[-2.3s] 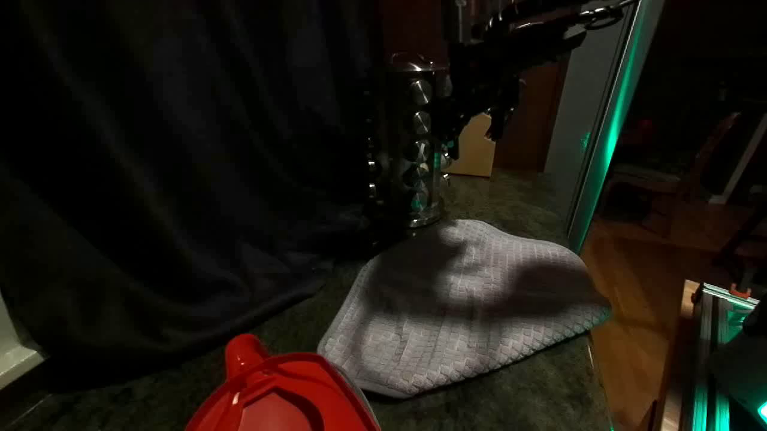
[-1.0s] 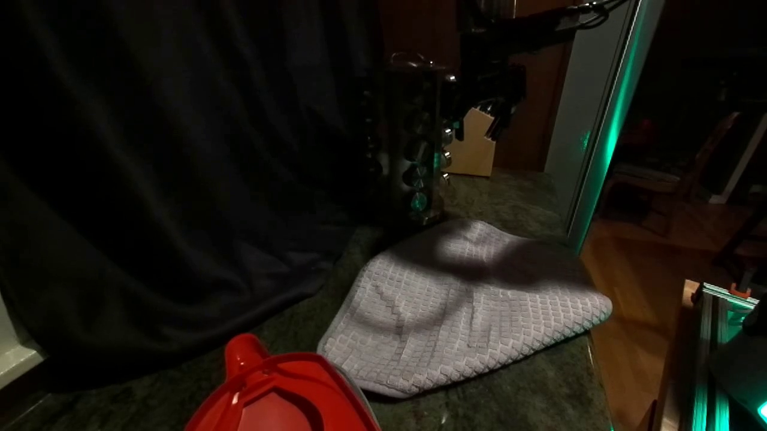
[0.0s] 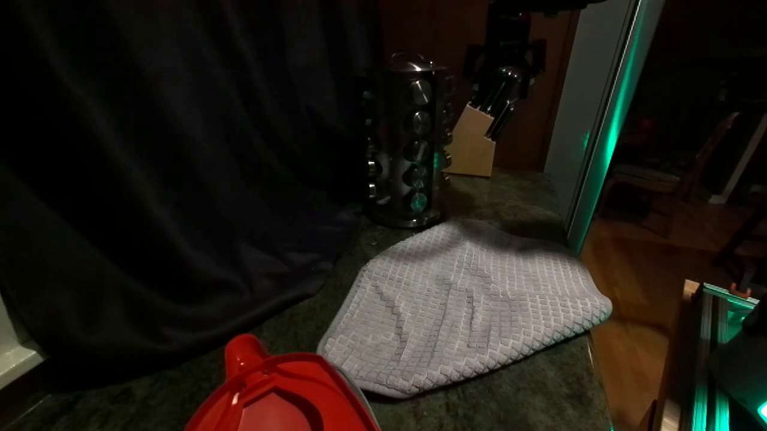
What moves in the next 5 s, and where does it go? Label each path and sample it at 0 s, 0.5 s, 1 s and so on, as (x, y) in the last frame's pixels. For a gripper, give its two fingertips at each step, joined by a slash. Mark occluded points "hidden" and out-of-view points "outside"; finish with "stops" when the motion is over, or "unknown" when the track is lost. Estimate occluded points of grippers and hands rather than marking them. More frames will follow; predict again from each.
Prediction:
black robot gripper: (473, 105)/(524, 102) (476, 102)/(529, 100) (476, 98)/(529, 99) (465, 94)/(517, 101) (453, 88)/(504, 104) (450, 84)/(492, 99) (448, 82)/(481, 95) (445, 83)/(470, 96) (443, 84)/(462, 95) (441, 84)/(458, 94) (439, 85)/(453, 94)

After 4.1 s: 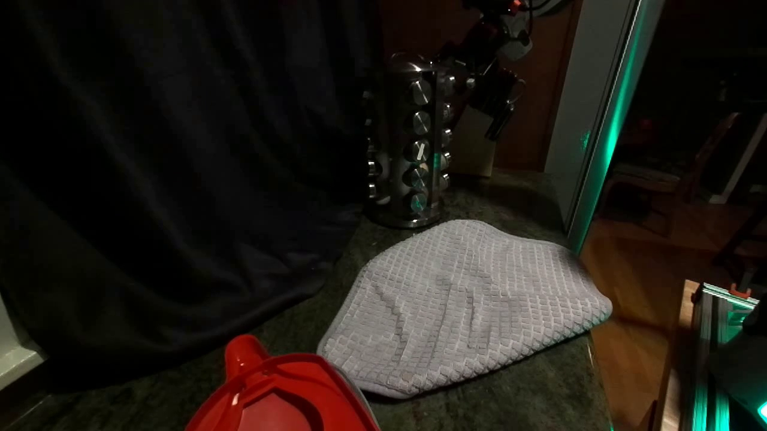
black robot gripper: (442, 84)/(461, 95) (441, 84)/(457, 94) (439, 85)/(453, 94) (437, 85)/(449, 93) (437, 84)/(450, 92) (436, 79)/(450, 88) (434, 77)/(449, 87) (431, 76)/(446, 86) (427, 75)/(442, 84) stops

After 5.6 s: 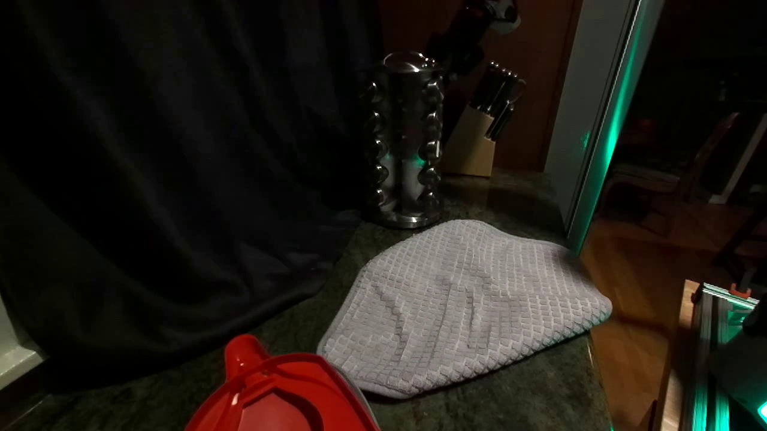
black robot gripper: (423, 73)/(443, 86) (421, 72)/(442, 87) (421, 72)/(442, 87) (419, 72)/(442, 87) (420, 72)/(443, 87) (423, 72)/(445, 87) (427, 72)/(446, 88) (430, 73)/(448, 88) (433, 79)/(454, 93) (433, 79)/(458, 93) (434, 71)/(462, 87)

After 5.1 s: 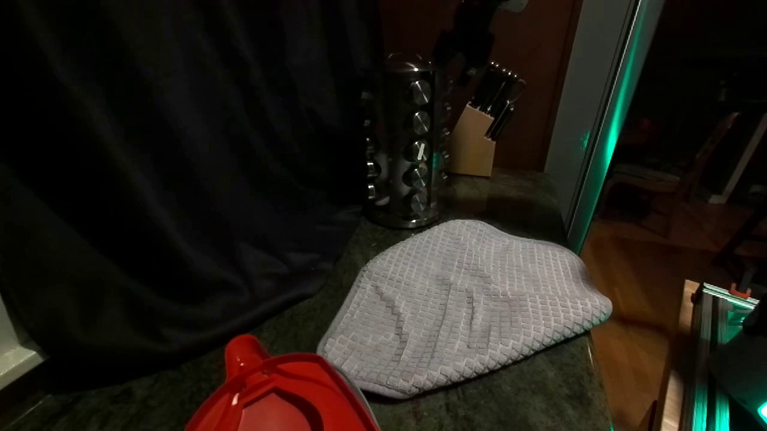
black robot gripper: (434, 69)/(463, 86) (433, 74)/(462, 89) (432, 78)/(462, 92) (431, 81)/(461, 95) (430, 82)/(460, 96) (429, 83)/(452, 96) (429, 83)/(450, 95) (429, 83)/(449, 95) (429, 82)/(448, 93) (428, 81)/(445, 92) (425, 79)/(440, 90)

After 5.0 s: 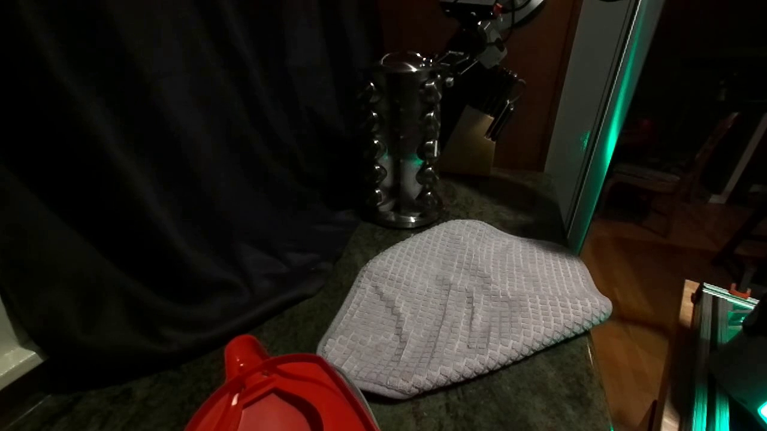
black robot gripper: (425, 79)/(440, 90) (425, 79)/(440, 90) (428, 76)/(442, 87) (431, 73)/(444, 84) (433, 71)/(446, 84) (425, 64)/(451, 79) (423, 61)/(451, 75) (423, 65)/(449, 79) (424, 69)/(447, 84) (424, 74)/(446, 90) (422, 73)/(441, 90)

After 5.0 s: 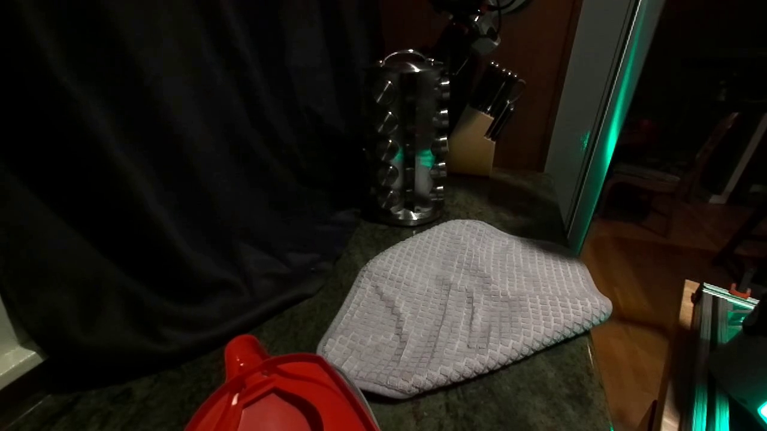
black robot gripper: (422, 73)/(441, 90) (423, 73)/(442, 90) (426, 74)/(443, 90) (429, 76)/(443, 90) (432, 76)/(445, 89) (435, 68)/(451, 81) (435, 62)/(453, 76) (447, 50)/(471, 59) (447, 43)/(475, 50) (431, 47)/(454, 53) (416, 51)/(434, 56)

